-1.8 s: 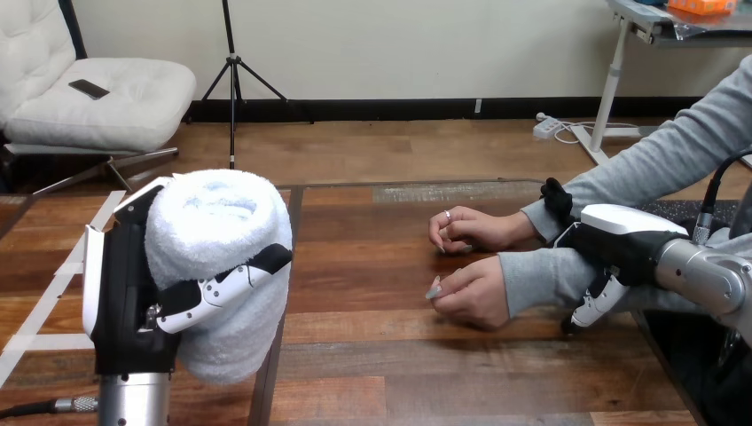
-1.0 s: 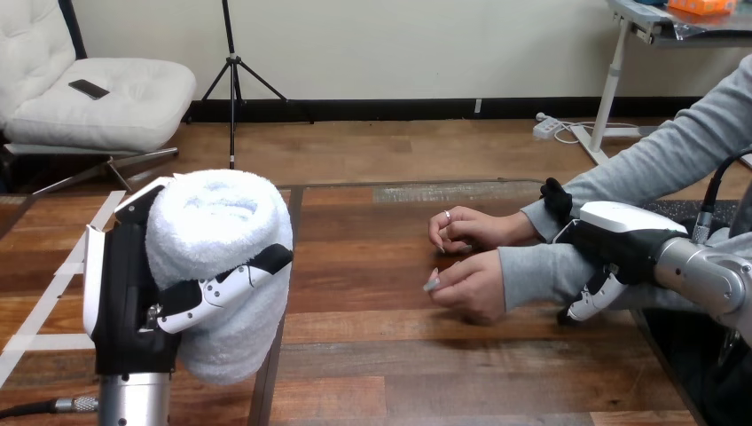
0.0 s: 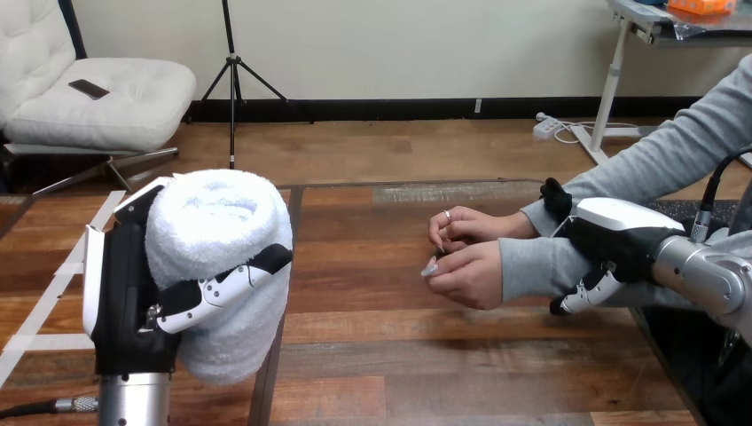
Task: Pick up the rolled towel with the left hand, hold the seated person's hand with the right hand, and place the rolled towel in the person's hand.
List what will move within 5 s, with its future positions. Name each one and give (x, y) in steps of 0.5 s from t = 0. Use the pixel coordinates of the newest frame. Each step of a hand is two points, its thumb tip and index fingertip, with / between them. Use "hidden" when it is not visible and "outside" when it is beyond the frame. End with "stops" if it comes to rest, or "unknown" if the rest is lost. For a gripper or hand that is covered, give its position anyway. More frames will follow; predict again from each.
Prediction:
rolled white towel: (220, 274) (220, 274) (220, 274) (220, 274) (220, 274) (220, 273) (226, 265) (238, 245) (253, 223) (267, 200) (272, 198)
left robot hand: (288, 253)/(233, 192) (288, 253)/(233, 192) (288, 253)/(233, 192) (288, 252)/(233, 192) (288, 252)/(233, 192) (287, 250)/(233, 190) (290, 241)/(241, 181) (301, 226)/(256, 162) (315, 209)/(273, 141) (330, 192)/(290, 120) (333, 186)/(293, 118)
right robot hand: (553, 308)/(551, 239) (551, 304)/(549, 236) (550, 301)/(547, 234) (548, 299)/(547, 233) (547, 298)/(546, 232) (546, 297)/(546, 231) (543, 296)/(544, 230) (540, 295)/(543, 229) stops
human hand on the left: (423, 273)/(429, 284) (422, 265)/(428, 276) (422, 258)/(427, 270) (421, 254)/(426, 267) (420, 249)/(426, 263) (419, 247)/(424, 261) (416, 244)/(420, 258) (414, 242)/(416, 256) (413, 242)/(412, 255) (412, 242)/(407, 254) (411, 243)/(404, 257)

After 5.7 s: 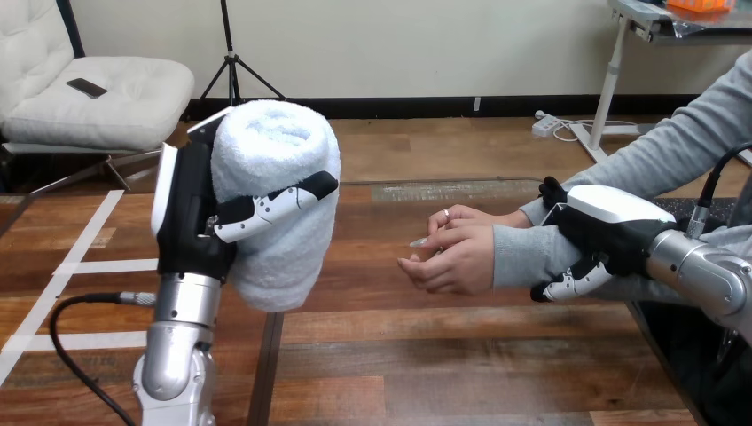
rolled white towel: (275, 204) (278, 200) (283, 199) (291, 199) (293, 202) (295, 203) (296, 204) (298, 205) (300, 205) (309, 204) (316, 202)
left robot hand: (335, 181)/(291, 124) (337, 173)/(293, 120) (341, 168)/(295, 119) (348, 167)/(302, 119) (350, 170)/(304, 122) (351, 172)/(305, 123) (353, 171)/(306, 124) (354, 170)/(307, 125) (355, 168)/(309, 125) (363, 165)/(317, 123) (372, 164)/(326, 122)
right robot hand: (535, 294)/(542, 228) (533, 294)/(541, 228) (532, 293)/(541, 228) (530, 288)/(538, 226) (528, 286)/(537, 224) (527, 286)/(536, 224) (525, 285)/(535, 223) (523, 284)/(534, 222) (521, 282)/(532, 220) stops
human hand on the left: (410, 245)/(398, 261) (410, 241)/(391, 271) (409, 235)/(385, 277) (409, 228)/(385, 277) (408, 222)/(384, 273) (406, 222)/(382, 273) (404, 222)/(380, 273) (401, 220)/(377, 272) (398, 219)/(375, 270) stops

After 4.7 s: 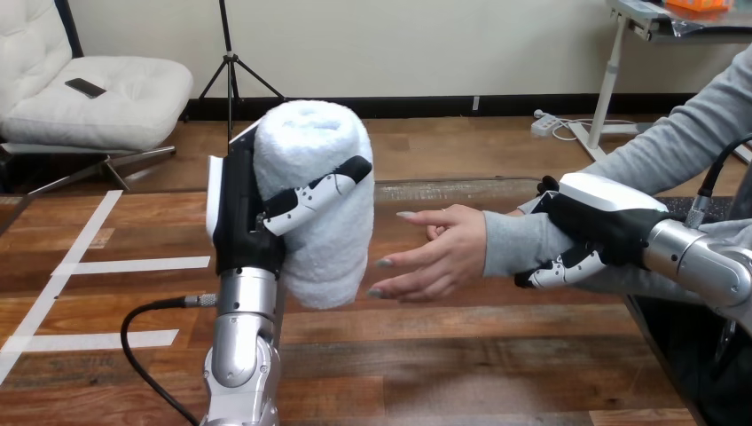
rolled white towel: (314, 202) (316, 202) (314, 203) (317, 205) (321, 207) (324, 207) (325, 208) (327, 208) (329, 208) (331, 207) (336, 197)
left robot hand: (369, 164)/(323, 122) (371, 163)/(325, 122) (368, 163)/(322, 124) (371, 165)/(326, 126) (375, 166)/(331, 128) (378, 166)/(333, 129) (379, 166)/(334, 129) (380, 166)/(335, 130) (382, 166)/(337, 131) (383, 164)/(338, 129) (388, 155)/(343, 120)
right robot hand: (517, 280)/(530, 218) (515, 284)/(527, 220) (512, 286)/(523, 222) (506, 287)/(519, 224) (500, 285)/(515, 224) (495, 285)/(511, 224) (492, 286)/(507, 224) (488, 286)/(503, 224) (483, 287)/(497, 225) (478, 288)/(492, 225) (473, 288)/(487, 225)
human hand on the left: (397, 214)/(376, 264) (394, 219)/(376, 273) (392, 220)/(374, 275) (390, 218)/(371, 277) (387, 214)/(368, 274) (385, 213)/(365, 273) (382, 214)/(363, 273) (379, 216)/(361, 274) (378, 217)/(355, 276) (378, 216)/(350, 276) (379, 214)/(350, 272)

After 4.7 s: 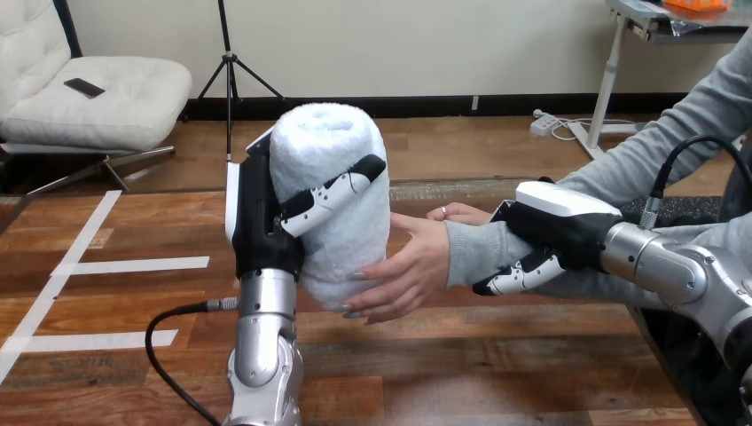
rolled white towel: (331, 206) (340, 192) (349, 177) (349, 185) (349, 191) (350, 192) (355, 192) (360, 192) (365, 192) (371, 190) (377, 188)
left robot hand: (383, 162)/(338, 128) (391, 149)/(347, 115) (401, 139)/(355, 102) (399, 144)/(354, 111) (399, 147)/(354, 117) (400, 149)/(356, 118) (404, 151)/(362, 119) (407, 153)/(369, 119) (406, 152)/(372, 116) (388, 136)/(366, 97) (371, 122)/(359, 82)
human hand on the left: (377, 215)/(349, 277) (380, 213)/(350, 269) (389, 204)/(349, 251) (387, 209)/(342, 259) (387, 212)/(339, 263) (387, 212)/(341, 260) (391, 212)/(345, 260) (395, 212)/(349, 259) (399, 212)/(352, 258) (403, 212)/(358, 257) (407, 211)/(362, 254)

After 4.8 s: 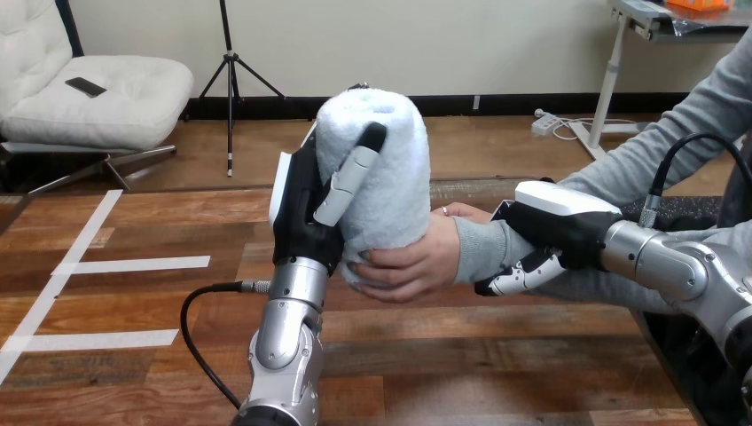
rolled white towel: (375, 189) (381, 185) (382, 184) (381, 183) (385, 174) (383, 172) (375, 180) (377, 192) (381, 199) (383, 201) (387, 203)
left robot hand: (377, 126)/(362, 86) (361, 116)/(354, 76) (349, 115)/(348, 72) (338, 132)/(341, 83) (318, 151)/(328, 94) (297, 165)/(314, 100) (278, 179)/(296, 107) (267, 198)/(286, 124) (246, 213)/(269, 134) (236, 237)/(260, 153) (231, 259)/(258, 177)
right robot hand: (478, 288)/(491, 224) (480, 288)/(492, 224) (480, 287)/(492, 224) (478, 285)/(491, 222) (473, 282)/(486, 218) (465, 278)/(475, 216) (459, 266)/(464, 213) (451, 255)/(443, 213) (461, 257)/(450, 215) (490, 232)/(475, 186) (510, 226)/(482, 169)
human hand on the left: (405, 212)/(361, 255) (411, 209)/(364, 251) (413, 209)/(366, 251) (412, 207)/(366, 251) (414, 201)/(367, 242) (412, 200)/(364, 240) (407, 202)/(358, 247) (410, 212)/(363, 255) (414, 219)/(369, 261) (417, 222)/(371, 264) (421, 225)/(375, 267)

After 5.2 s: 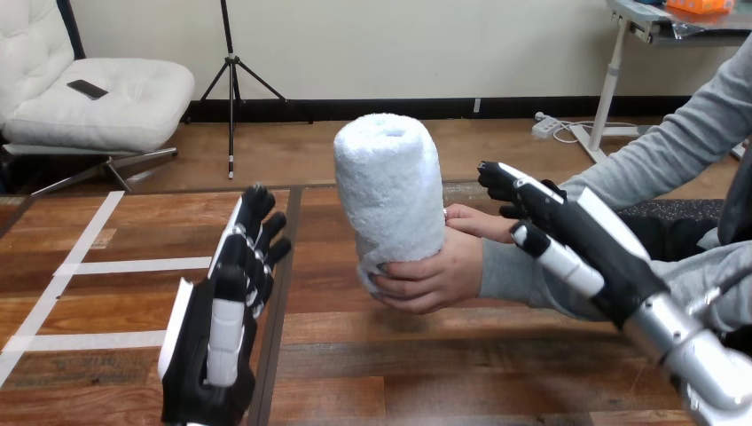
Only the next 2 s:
rolled white towel: (390, 204) (392, 203) (396, 202) (400, 201) (406, 203)
right robot hand: (515, 229)/(481, 167) (545, 263)/(484, 181) (575, 277)/(490, 186) (586, 277)/(494, 179) (583, 282)/(487, 189)

